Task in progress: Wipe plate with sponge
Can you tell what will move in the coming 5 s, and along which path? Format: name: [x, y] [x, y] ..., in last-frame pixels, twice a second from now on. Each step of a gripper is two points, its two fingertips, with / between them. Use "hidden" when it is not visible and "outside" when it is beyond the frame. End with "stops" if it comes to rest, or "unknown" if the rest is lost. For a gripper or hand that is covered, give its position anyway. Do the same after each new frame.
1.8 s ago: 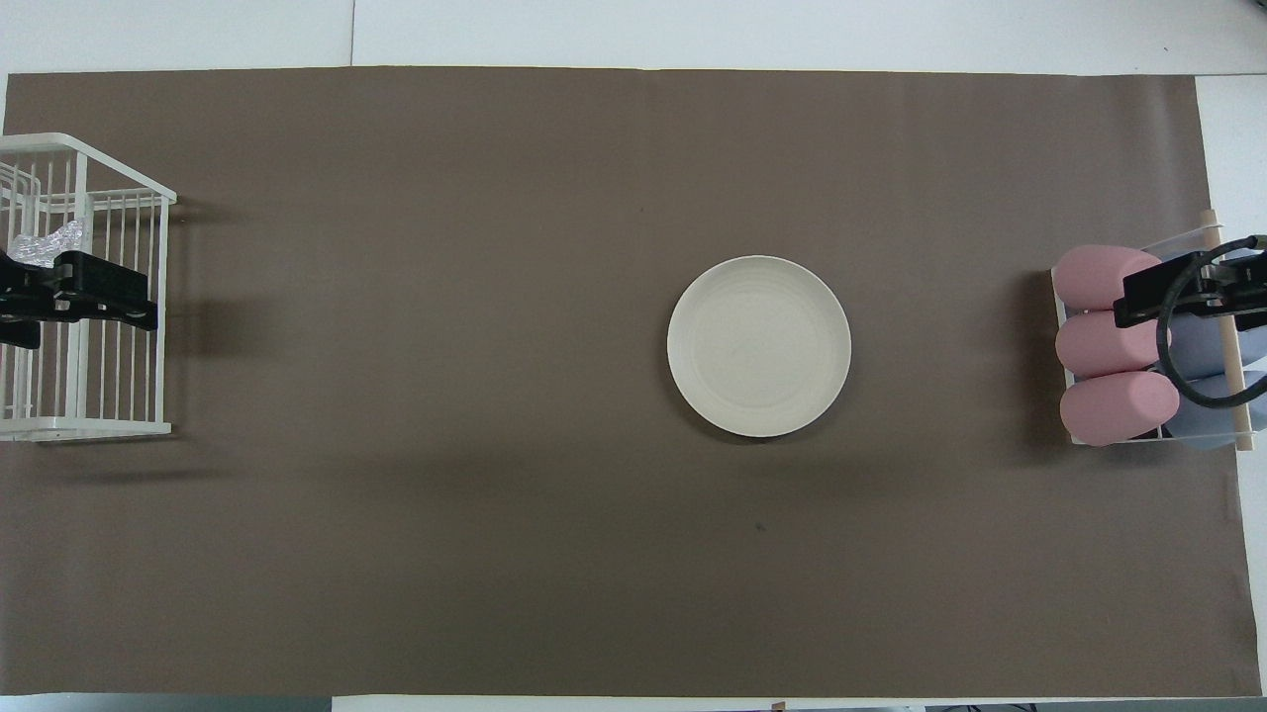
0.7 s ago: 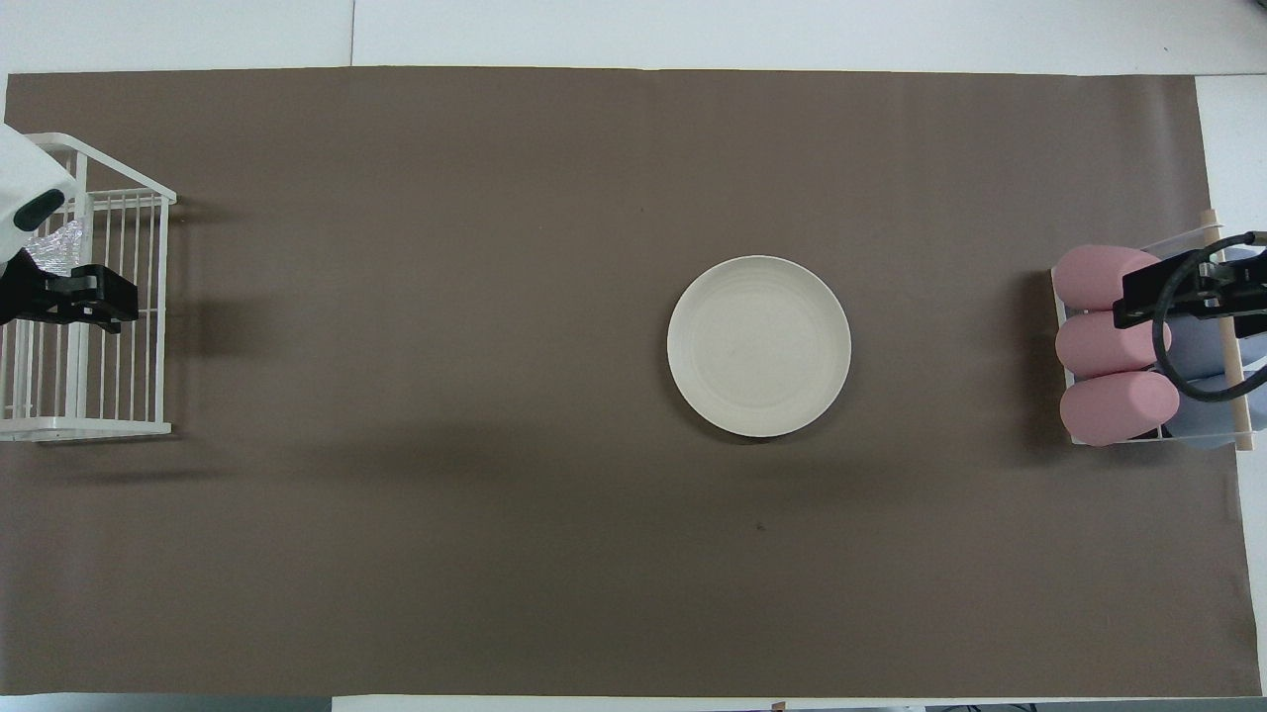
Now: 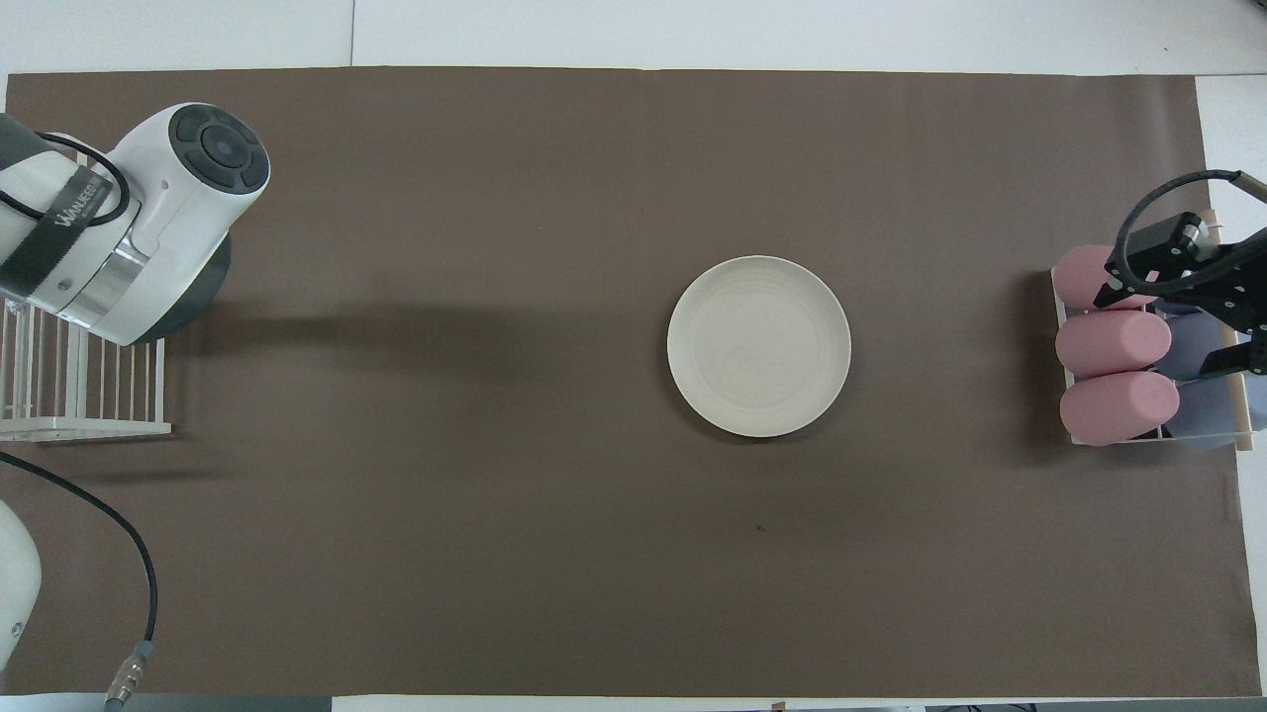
silver mesh sponge: hidden [28, 281] [27, 282] [29, 285] [106, 299] [216, 306] [346, 337] [457, 389] [551, 446] [616, 510] [647, 542]
robot's left gripper: [122, 268]/[18, 238] [101, 246]/outside [85, 246]/[7, 223] [51, 239]/[44, 237] [124, 261]/[117, 261] [196, 273]/[190, 275] [317, 296]/[314, 301] [396, 333]/[395, 337] [537, 442]/[537, 443] [592, 510]/[591, 509] [613, 518]/[612, 517]
robot's right gripper: [1202, 361]/[1103, 297] [1127, 401]/[1061, 305] [1061, 407]/[1013, 303] [1030, 411]/[989, 306] [1028, 406]/[989, 300] [1028, 405]/[989, 300] [1023, 406]/[983, 300] [978, 390]/[928, 288] [870, 435]/[818, 334] [750, 524]/[708, 418] [703, 553]/[681, 440]

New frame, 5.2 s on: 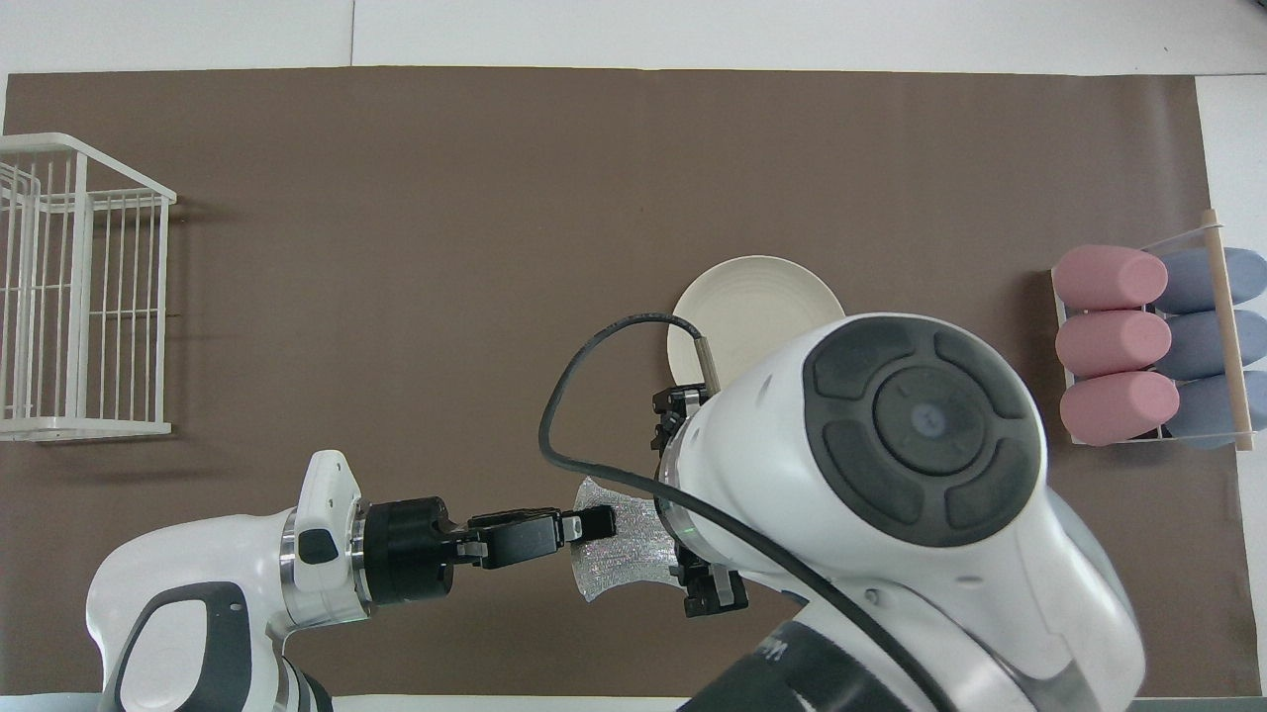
silver mesh sponge: [647, 542] [647, 542] [645, 542] [643, 542] [639, 539] [647, 521] [688, 438] [714, 378] [733, 376] [781, 352] [738, 362]
robot's left gripper: [612, 517]/[612, 516] [612, 517]/[612, 517] [612, 517]/[611, 516] [612, 517]/[611, 516] [615, 521]/[614, 520] [619, 529]/[613, 522] [600, 508]/[590, 505] [580, 468]/[562, 477] [588, 463]/[564, 480] [603, 454]/[581, 470] [544, 435]/[520, 451]
robot's right gripper: [683, 561]/[664, 448] [675, 571]/[658, 462] [659, 603]/[637, 494] [666, 579]/[650, 497] [660, 541]/[656, 527] [670, 520]/[666, 510] [698, 413]/[695, 405] [731, 368]/[728, 361] [737, 369]/[733, 363] [796, 342]/[792, 336] [728, 358]/[725, 352]

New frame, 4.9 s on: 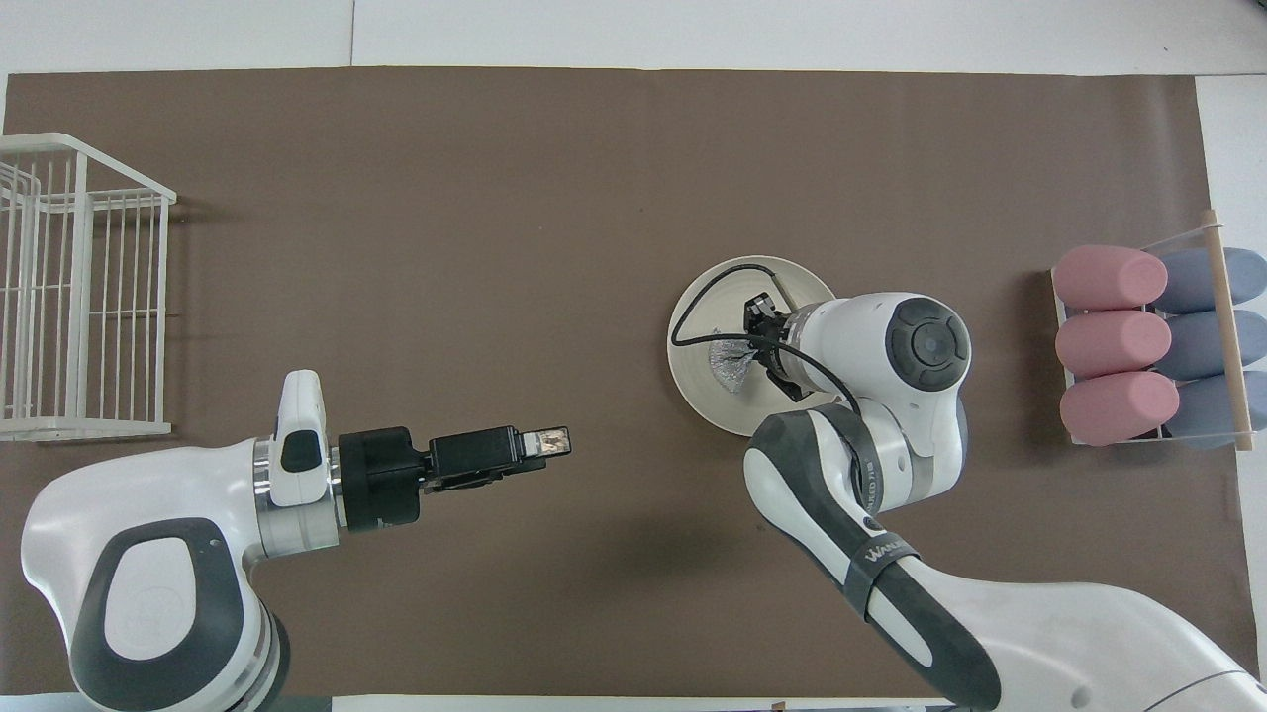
silver mesh sponge: [740, 362] [732, 362] [764, 350] [701, 377] [693, 374] [661, 372] [590, 421] [568, 436] stops
robot's left gripper: [567, 436]/[545, 452] [526, 448]/[492, 457] [517, 459]/[475, 466] [511, 458]/[465, 468] [491, 452]/[439, 464] [483, 442]/[431, 459] [479, 418]/[447, 442] [522, 438]/[498, 442] [573, 434]/[552, 436] [552, 429]/[550, 430] [551, 431]/[549, 431]
robot's right gripper: [750, 351]/[747, 344] [730, 356]/[726, 350] [778, 333]/[774, 326] [713, 364]/[709, 356] [705, 367]/[703, 361] [673, 378]/[670, 369] [592, 444]/[589, 436] [596, 440]/[594, 431] [596, 439]/[594, 431] [594, 437]/[592, 428] [613, 442]/[602, 389]

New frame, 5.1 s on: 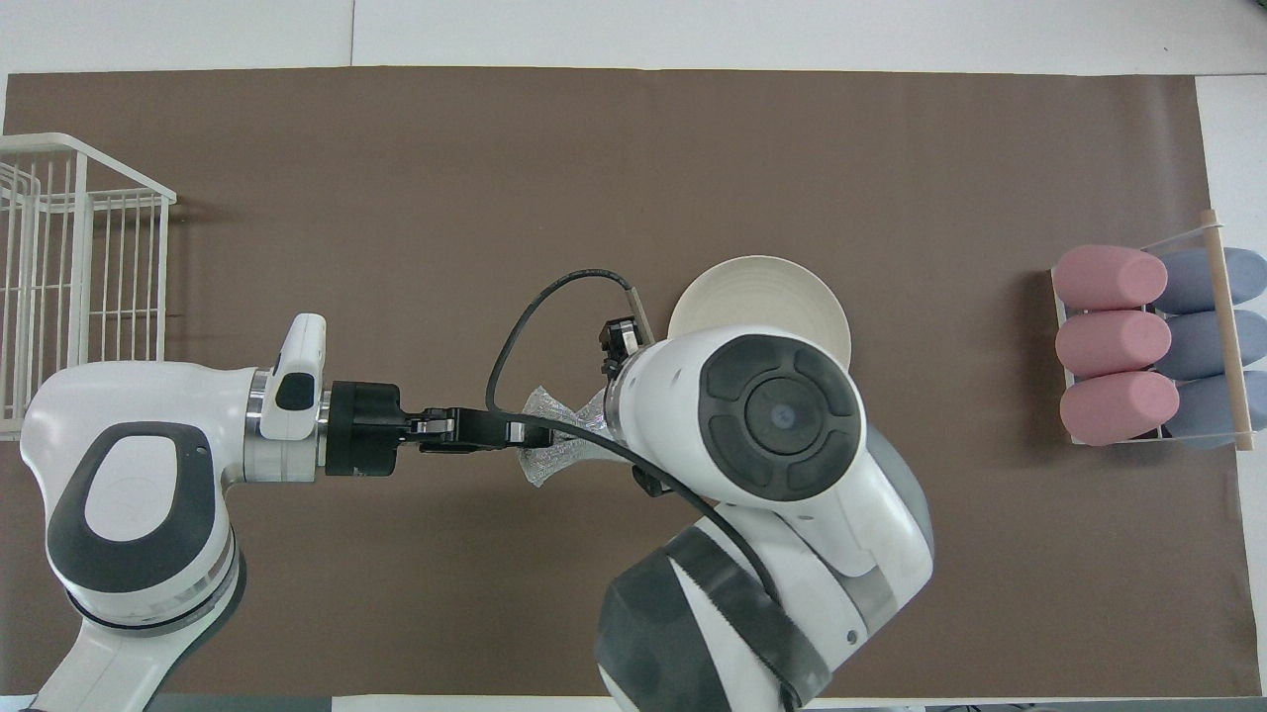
silver mesh sponge: [572, 435] [555, 434] [491, 419] [391, 412] [271, 443] hidden hidden [69, 358] hidden [77, 293] [64, 291]
robot's left gripper: [550, 431]/[548, 431] [535, 428]/[533, 429] [473, 412]/[469, 413] [386, 403]/[381, 405] [274, 428]/[267, 428] [190, 410]/[183, 410] [97, 386]/[89, 385] [59, 305]/[52, 304] [54, 277]/[47, 276] [77, 276]/[71, 276] [94, 277]/[43, 275]
robot's right gripper: [632, 433]/[615, 369] [876, 330]/[807, 265] [1097, 309]/[1007, 290] [1222, 327]/[1116, 319] [1257, 338]/[1152, 330] stops

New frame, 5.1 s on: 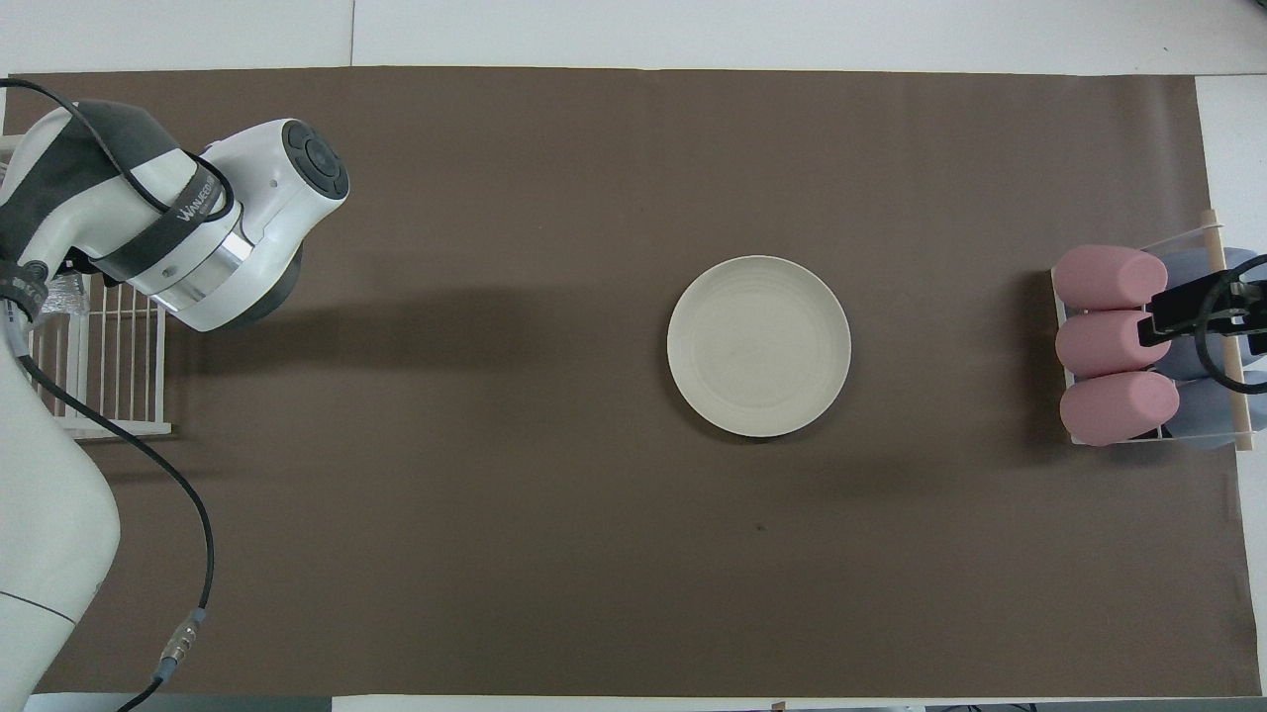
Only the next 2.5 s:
robot's left gripper: [100, 277]/[37, 275] [129, 274]/[31, 273] [132, 275]/[21, 299] [156, 313]/[48, 339] [162, 329]/[55, 355] [172, 355]/[64, 378]

